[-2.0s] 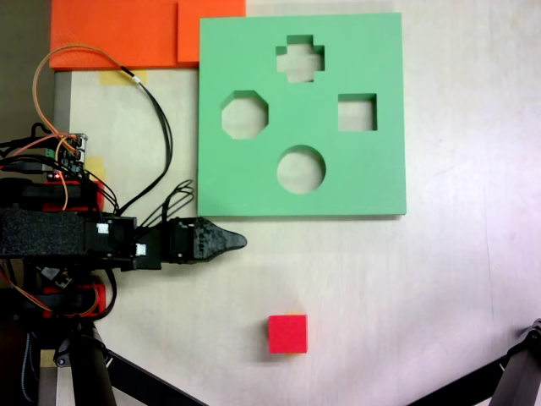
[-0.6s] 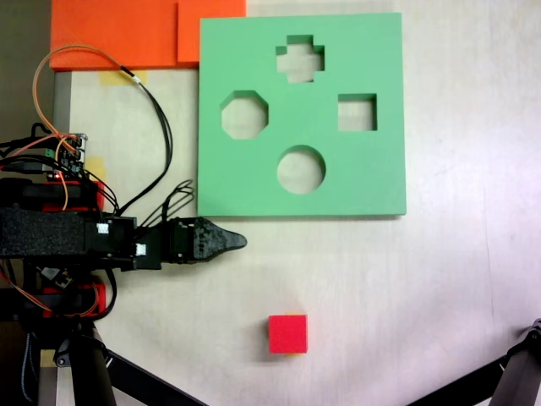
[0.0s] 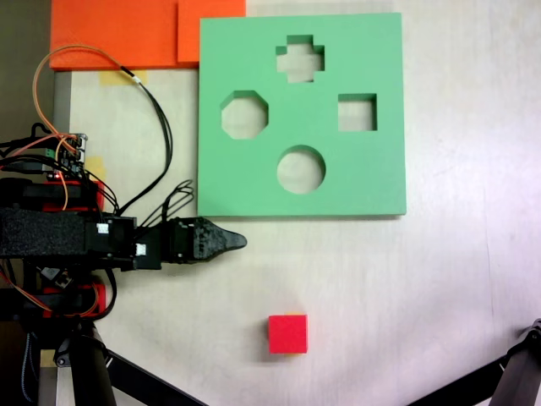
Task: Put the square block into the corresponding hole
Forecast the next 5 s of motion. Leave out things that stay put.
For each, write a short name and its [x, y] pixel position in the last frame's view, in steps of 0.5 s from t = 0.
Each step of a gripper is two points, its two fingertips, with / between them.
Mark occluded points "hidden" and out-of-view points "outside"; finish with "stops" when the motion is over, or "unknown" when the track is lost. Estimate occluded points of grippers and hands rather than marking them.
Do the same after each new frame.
red square block: [288, 334] [288, 334] [288, 334] [288, 334] [288, 334] [288, 334] [288, 324] [301, 286] [318, 242] [333, 199] [340, 155]
gripper: [244, 241]/[210, 242] [244, 246]/[211, 245] [267, 289]/[245, 263] [248, 304]/[216, 264] [273, 353]/[220, 282] [308, 357]/[255, 291] [308, 348]/[263, 292] [281, 330]/[256, 294] [269, 317]/[245, 284] [336, 204]/[298, 181] [339, 146]/[298, 132]

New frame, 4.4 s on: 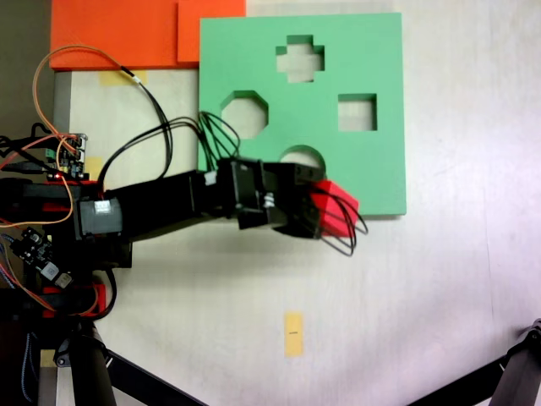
red square block: [331, 207] [339, 164] [346, 121] [349, 101] [350, 102] [353, 105] [356, 105] [359, 107] stops
gripper: [333, 235]/[297, 209] [335, 151]/[295, 137] [358, 128]/[319, 116] [362, 115]/[323, 105] [362, 117]/[324, 106] [365, 122]/[327, 111] [369, 125]/[332, 114] [417, 138]/[337, 112] [398, 107]/[303, 85] [306, 233]/[270, 207] [282, 262]/[260, 253]

